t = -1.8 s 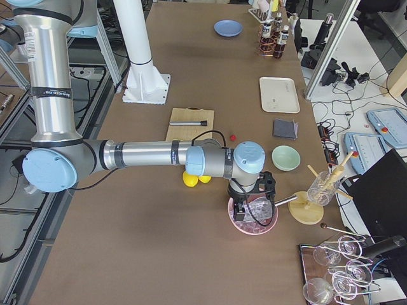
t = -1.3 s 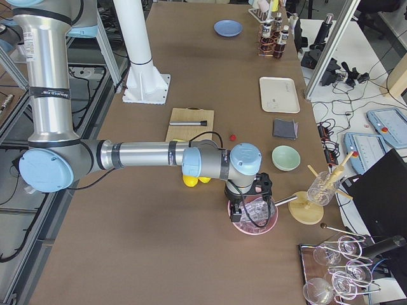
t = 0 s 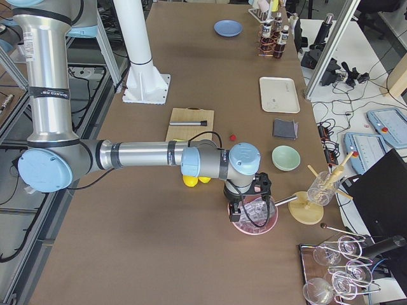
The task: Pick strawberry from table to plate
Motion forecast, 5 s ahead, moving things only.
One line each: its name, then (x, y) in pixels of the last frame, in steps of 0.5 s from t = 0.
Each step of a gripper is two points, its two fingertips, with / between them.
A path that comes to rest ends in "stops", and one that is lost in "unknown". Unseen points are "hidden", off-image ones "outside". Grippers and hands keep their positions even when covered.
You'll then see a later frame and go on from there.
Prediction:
robot's left gripper: outside outside outside outside outside outside outside outside outside (231, 1)/(229, 6) (228, 8)/(227, 12)

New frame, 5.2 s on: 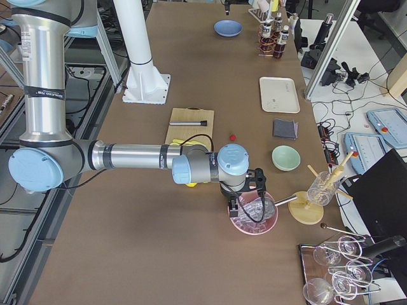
blue plate: (228, 28) (228, 28) (228, 28) (227, 28) (226, 28) (230, 27) (234, 25) (234, 36) (231, 56) (228, 76) (221, 85)
robot's left gripper: (228, 11)/(227, 15) (228, 17)/(227, 21) (227, 20)/(225, 24) (226, 22)/(225, 25) (226, 23)/(226, 24) (231, 21)/(231, 21) (234, 17)/(234, 17) (231, 30)/(231, 30) (226, 53)/(227, 53) (222, 69)/(222, 69) (217, 77)/(217, 77)
robot's right gripper: (230, 189)/(233, 211) (230, 189)/(232, 211) (230, 188)/(232, 210) (231, 187)/(233, 209) (231, 187)/(233, 209) (230, 187)/(232, 209) (231, 184)/(233, 207) (234, 176)/(238, 197) (244, 156)/(248, 175) (248, 136)/(250, 153) (245, 128)/(247, 144)

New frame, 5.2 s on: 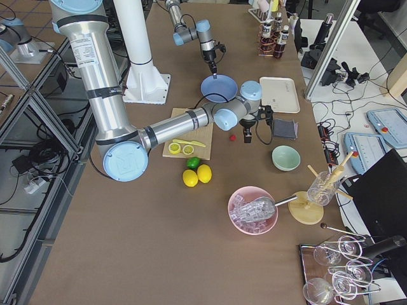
red strawberry: (233, 137) (233, 137) (233, 137) (233, 137) (233, 137) (233, 137) (233, 137) (233, 136) (235, 133) (236, 130) (233, 120)
robot's left gripper: (215, 79)/(215, 79) (212, 81)/(212, 81) (213, 81)/(213, 81) (216, 79)/(217, 80) (217, 70)/(219, 74) (217, 67)/(218, 71) (217, 66)/(218, 71) (217, 66)/(218, 70) (217, 66)/(218, 70) (216, 63)/(217, 67) (224, 56)/(222, 61)
robot's right gripper: (244, 126)/(246, 142) (243, 123)/(245, 138) (242, 123)/(244, 138) (240, 123)/(241, 138) (235, 124)/(236, 138) (233, 128)/(234, 141) (232, 129)/(233, 141) (233, 129)/(234, 142) (234, 134)/(235, 141) (237, 132)/(237, 136) (241, 114)/(241, 118)

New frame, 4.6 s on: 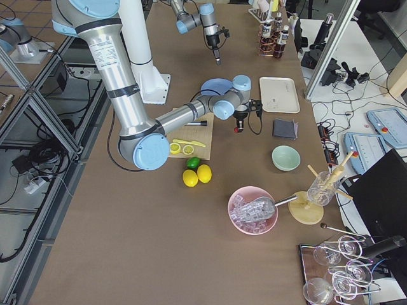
red strawberry: (237, 130) (232, 116) (228, 103) (223, 92) (222, 91) (220, 91) stops
robot's left gripper: (217, 62)/(218, 66) (227, 52)/(224, 58) (234, 33)/(230, 40) (233, 20)/(230, 28) (231, 7)/(226, 13) (230, 3)/(225, 9) (230, 3)/(225, 9) (230, 2)/(225, 8) outside outside outside
robot's right gripper: (239, 128)/(239, 132) (240, 110)/(240, 114) (233, 98)/(234, 101) (224, 89)/(225, 92) (221, 87)/(221, 90) (221, 88)/(221, 91) (220, 89)/(220, 92) (221, 82)/(223, 92) (232, 96)/(236, 108) (239, 138)/(245, 154) (236, 173)/(240, 193)

